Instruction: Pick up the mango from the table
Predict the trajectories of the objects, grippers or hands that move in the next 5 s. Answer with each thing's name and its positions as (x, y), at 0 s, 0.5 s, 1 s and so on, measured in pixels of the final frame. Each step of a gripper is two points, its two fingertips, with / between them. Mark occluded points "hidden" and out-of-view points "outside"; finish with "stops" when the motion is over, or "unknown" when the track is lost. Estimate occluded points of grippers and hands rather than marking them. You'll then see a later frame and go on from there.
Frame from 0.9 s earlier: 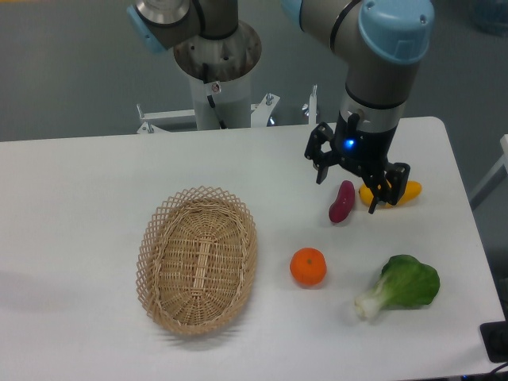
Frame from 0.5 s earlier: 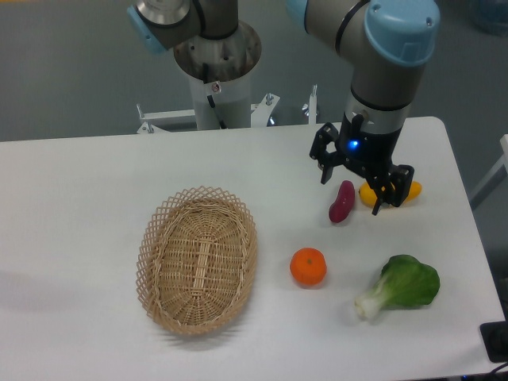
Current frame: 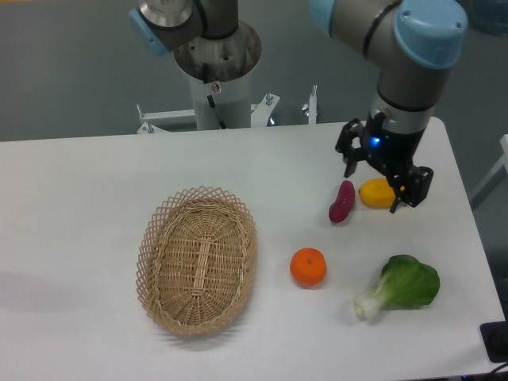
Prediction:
yellow mango: (389, 193) (389, 193) (389, 193) (389, 193) (389, 193) (388, 194) (397, 194) (410, 192) (406, 190) (362, 206) (320, 216)
gripper: (393, 208)/(352, 176) (416, 203)/(388, 166) (421, 198)/(403, 160) (412, 201)/(393, 168) (399, 207)/(380, 175) (389, 205)/(374, 178) (393, 201)/(383, 184) (413, 200)/(401, 182) (416, 196)/(399, 179) (368, 214)/(345, 197) (328, 223)/(304, 207)

